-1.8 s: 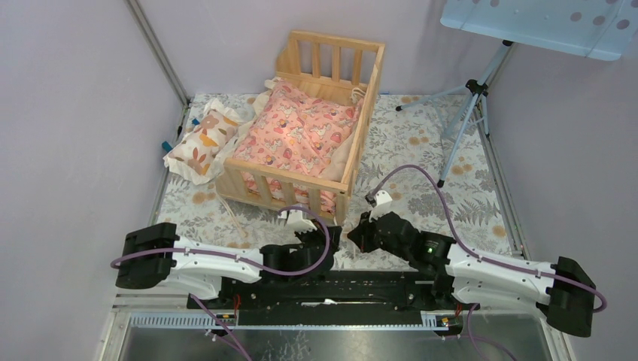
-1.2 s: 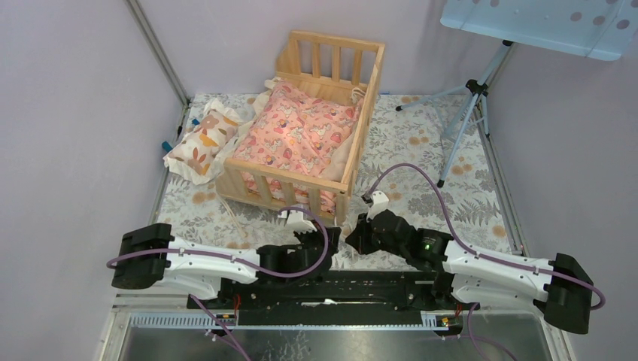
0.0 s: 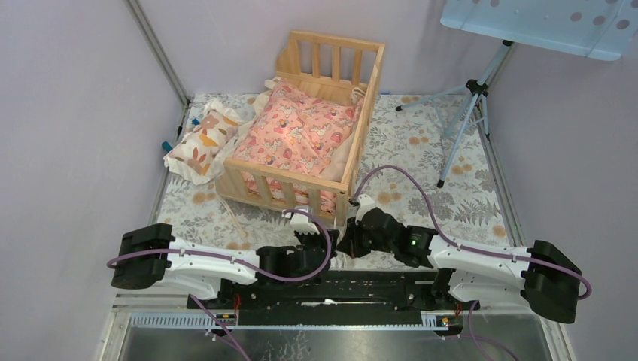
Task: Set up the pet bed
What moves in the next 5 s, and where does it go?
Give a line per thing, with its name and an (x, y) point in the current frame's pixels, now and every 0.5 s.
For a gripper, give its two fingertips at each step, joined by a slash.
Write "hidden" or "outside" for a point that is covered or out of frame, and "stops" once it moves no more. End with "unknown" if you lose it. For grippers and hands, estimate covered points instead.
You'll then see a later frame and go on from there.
robot's left gripper: (336, 229)/(337, 229) (336, 230)/(337, 230) (337, 229)/(338, 229) (336, 226)/(340, 225) (316, 241)/(319, 240) (316, 242)/(319, 236) (326, 237)/(327, 227) (332, 233)/(332, 222) (342, 233)/(342, 224) stops

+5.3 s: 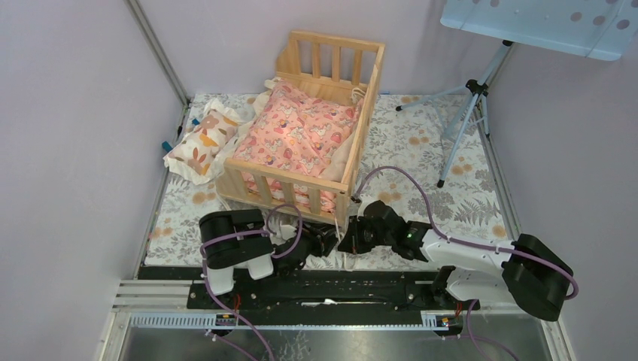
robot's right gripper: (340, 250)/(340, 250) (340, 250)/(340, 250) (339, 249)/(339, 249) (339, 249)/(339, 249) (339, 249)/(339, 249) (339, 249)/(339, 249) (339, 249)/(339, 249) (339, 249)/(340, 249) (344, 251)/(350, 250) (347, 250)/(352, 248) (354, 259)/(367, 254)

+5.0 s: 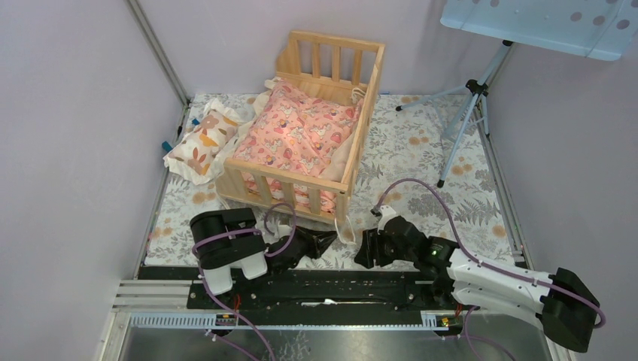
robot's left gripper: (337, 232)/(337, 231) (339, 231)/(339, 231) (339, 231)/(339, 231) (337, 233)/(337, 233) (329, 230)/(328, 230) (301, 219)/(301, 219) (297, 236)/(297, 235) (285, 225)/(285, 225) (276, 231)/(276, 231) (248, 226)/(256, 214) (228, 207)/(240, 198)
robot's right gripper: (355, 259)/(367, 255) (359, 249)/(369, 245) (356, 245)/(367, 240) (361, 244)/(361, 244) (359, 224)/(359, 224) (367, 218)/(367, 218) (376, 216)/(376, 216) (384, 213)/(384, 213) (386, 213)/(386, 213) (376, 209)/(390, 207) (365, 160)/(391, 160)

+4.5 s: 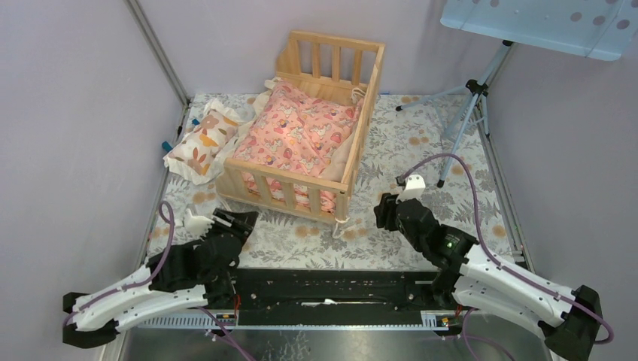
wooden slatted pet bed frame: (304, 130) (304, 130) (304, 130) (313, 126) (324, 122) (345, 126) (351, 125) stops
pink patterned mattress with cream ties: (296, 142) (296, 142) (296, 142) (302, 142) (313, 142) (333, 147) (338, 146) stops
robot's left gripper: (247, 224)/(255, 213) (227, 207)/(239, 197) (225, 199)/(240, 191) (222, 199)/(237, 192) (229, 200)/(245, 194) (238, 204)/(255, 199) (261, 214)/(284, 211) (270, 209)/(287, 207) (268, 224)/(286, 218) stops
robot's right gripper: (375, 208)/(390, 206) (362, 156)/(389, 155) (354, 128)/(378, 130) (368, 117)/(376, 117) (377, 109)/(385, 108) (403, 108)/(409, 107) (403, 97)/(409, 96) (419, 91)/(436, 91) (414, 118)/(438, 126) (434, 122)/(461, 140) (432, 116)/(463, 129)

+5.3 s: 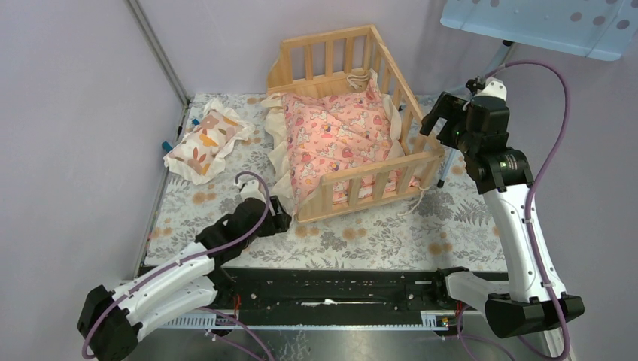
robot's left gripper: (271, 220)/(289, 217) (277, 227)/(289, 226) (278, 228)/(293, 229) (278, 220)/(293, 223) (292, 216)/(293, 216) (278, 222)/(290, 223) (284, 232)/(288, 231) (291, 235)/(300, 237) (287, 234)/(296, 235) (295, 237)/(297, 237) (298, 231)/(299, 231)
robot's right gripper: (425, 119)/(455, 130) (419, 120)/(449, 129) (414, 124)/(443, 132) (413, 125)/(442, 132) (414, 124)/(443, 132) (414, 127)/(443, 133) (411, 127)/(440, 134) stops

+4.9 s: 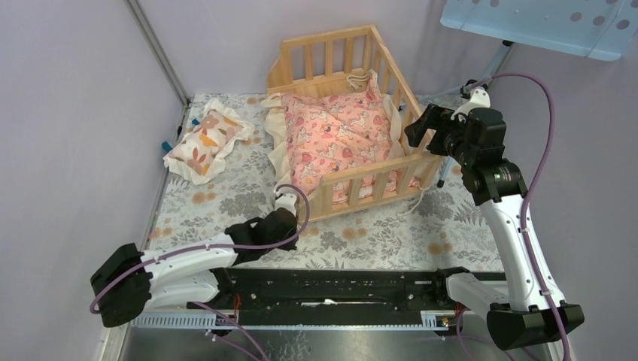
robot's left gripper: (297, 236)/(297, 237) (296, 229)/(301, 230) (301, 234)/(309, 236) (288, 237)/(297, 239) (294, 237)/(302, 239) (302, 238)/(303, 239) (297, 236)/(297, 236) (292, 222)/(292, 222) (289, 199)/(290, 199) (305, 169)/(306, 169) (341, 167)/(342, 167)
robot's right gripper: (407, 129)/(435, 134) (407, 129)/(435, 134) (407, 129)/(435, 134) (405, 130)/(433, 135) (405, 131)/(433, 136) (404, 132)/(432, 136) (404, 132)/(432, 136) (404, 132)/(432, 136) (402, 130)/(430, 134) (404, 130)/(428, 134) (404, 148)/(423, 145)

